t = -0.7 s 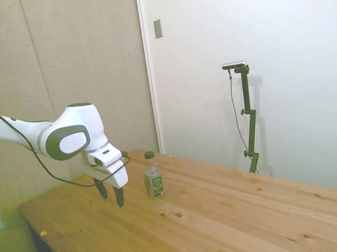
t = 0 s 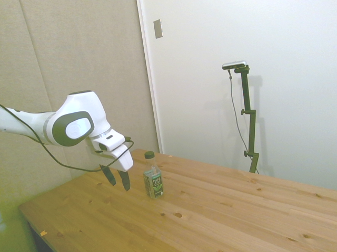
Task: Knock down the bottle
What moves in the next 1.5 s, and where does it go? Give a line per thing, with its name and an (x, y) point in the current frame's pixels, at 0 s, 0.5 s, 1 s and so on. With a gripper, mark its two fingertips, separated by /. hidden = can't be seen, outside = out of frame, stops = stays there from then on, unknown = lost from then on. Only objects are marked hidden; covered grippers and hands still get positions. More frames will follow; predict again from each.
clear bottle with green label: (153, 178) (153, 178) (153, 178) (159, 175)
gripper: (127, 187)/(114, 181) (138, 173)/(132, 170) (144, 164)/(143, 164) (160, 156)/(160, 156)

